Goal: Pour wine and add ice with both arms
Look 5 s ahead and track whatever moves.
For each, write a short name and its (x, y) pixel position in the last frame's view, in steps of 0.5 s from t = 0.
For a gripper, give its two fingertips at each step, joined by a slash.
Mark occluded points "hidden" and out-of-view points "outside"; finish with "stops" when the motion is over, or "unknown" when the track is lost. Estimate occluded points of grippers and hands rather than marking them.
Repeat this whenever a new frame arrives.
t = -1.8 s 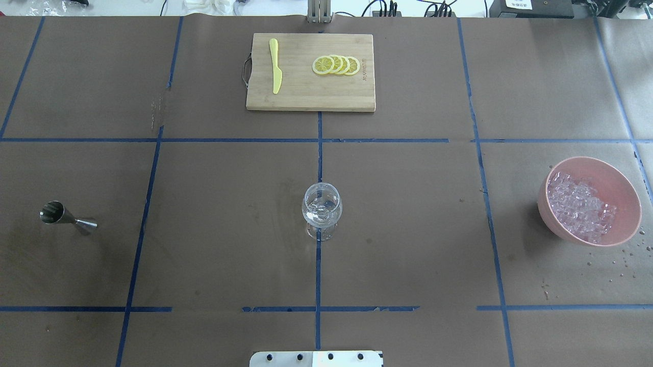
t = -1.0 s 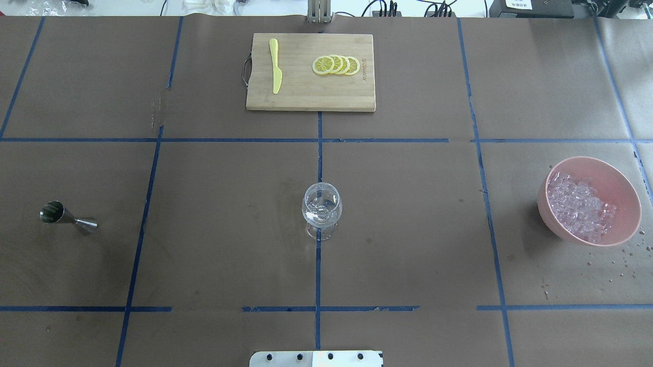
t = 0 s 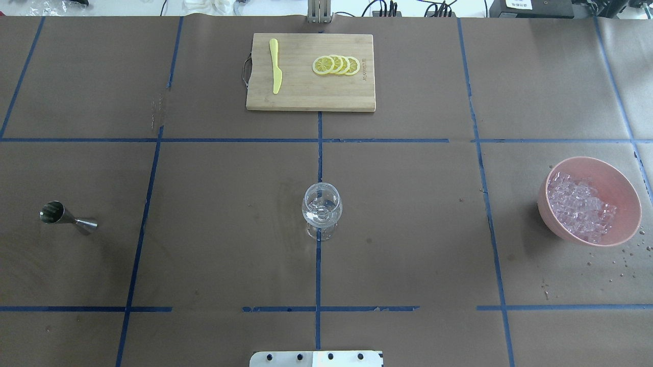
robot's left gripper: outside outside/(14, 211) outside/(15, 250) (24, 245)/(55, 258) (43, 240)/(78, 251) (50, 223)/(88, 232) (59, 214)/(97, 221) (56, 206)/(90, 211) (65, 212)/(92, 217) stops

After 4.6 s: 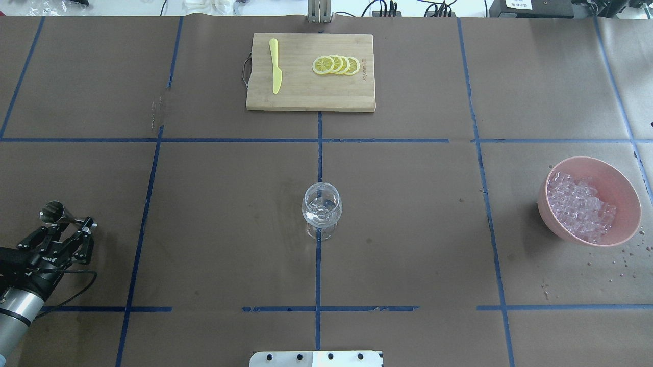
steel jigger: (67, 217) (68, 217) (68, 216) (68, 216) (126, 209) (182, 198) (237, 185) (262, 186) (280, 188) (288, 188) (289, 183)
robot's left gripper: (72, 216)/(91, 219) (69, 214)/(89, 217) (71, 213)/(84, 215) (83, 212)/(91, 213) (141, 205)/(150, 207) (210, 191)/(219, 194) (245, 179)/(255, 183) (262, 178)/(272, 184) (274, 181)/(282, 188) (282, 179)/(289, 186) (284, 172)/(289, 179)

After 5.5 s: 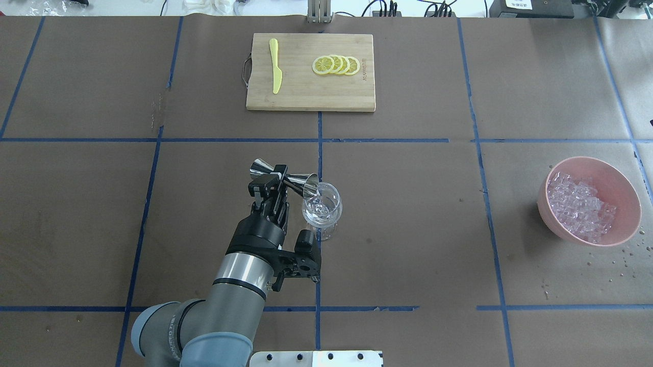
steel jigger: (286, 178) (285, 177) (282, 176) (268, 173) (254, 170) (216, 177) (161, 191) (111, 205) (98, 209) (85, 210) (77, 210)
robot's left gripper: (283, 166)/(286, 174) (284, 164)/(285, 172) (285, 165)/(284, 172) (285, 158)/(286, 166) (260, 156)/(268, 164) (216, 166)/(226, 172) (157, 187)/(166, 191) (115, 206)/(124, 209) (102, 209)/(110, 212) (89, 206)/(97, 208) (85, 207)/(93, 209)

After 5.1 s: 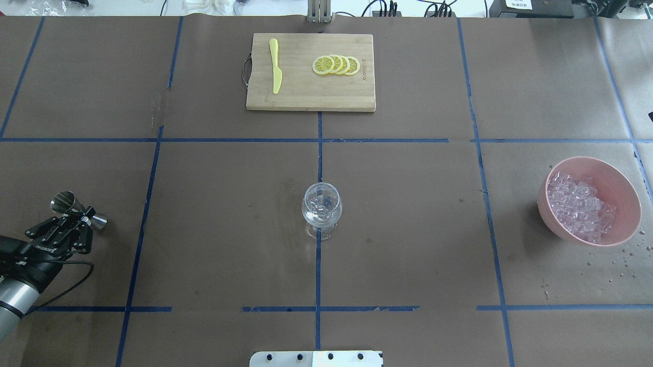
robot's left gripper: (85, 207)/(93, 209) (85, 207)/(93, 209) (84, 209)/(92, 210) (83, 209)/(93, 211) (75, 209)/(98, 215) (62, 224)/(89, 236) (24, 228)/(48, 248) outside/(2, 212) outside stops
robot's right gripper: outside outside outside outside outside outside (650, 114)/outside (612, 129)/(647, 128) (596, 179)/(633, 179) (587, 203)/(625, 201) (583, 207)/(614, 204)

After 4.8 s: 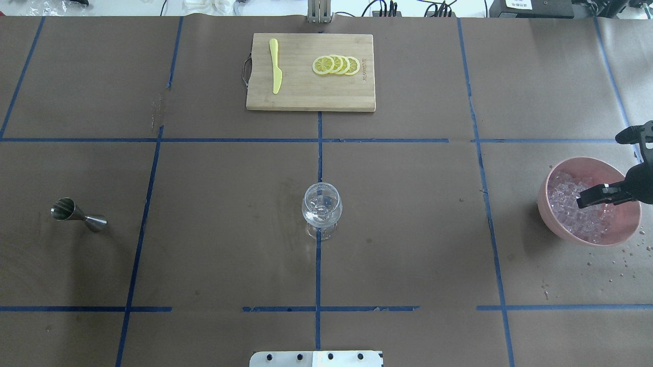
clear ice cube: (589, 208) (589, 208) (589, 208) (582, 197) (546, 159) (447, 170) (348, 182) (316, 193) (320, 203) stops
robot's right gripper: (582, 205)/(616, 202) (585, 208)/(609, 206) (588, 209)/(603, 207) (588, 203)/(598, 202) (549, 146)/(559, 150) (418, 121)/(427, 129) (313, 171)/(324, 179) (306, 187)/(316, 196) (307, 180)/(330, 199) (335, 170)/(373, 198) (423, 162)/(464, 178)

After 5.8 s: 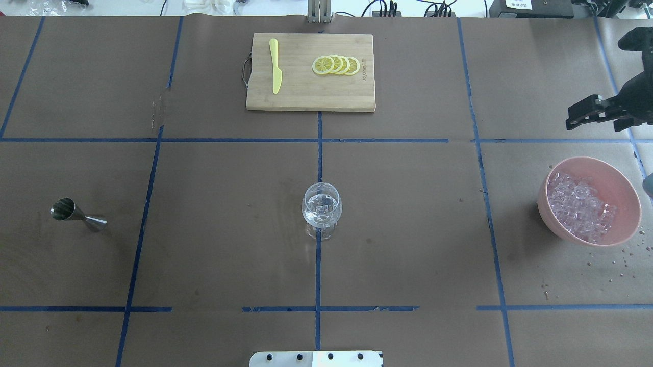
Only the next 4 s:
robot's right gripper: (570, 127)/(614, 128) (644, 116)/outside outside outside outside stops

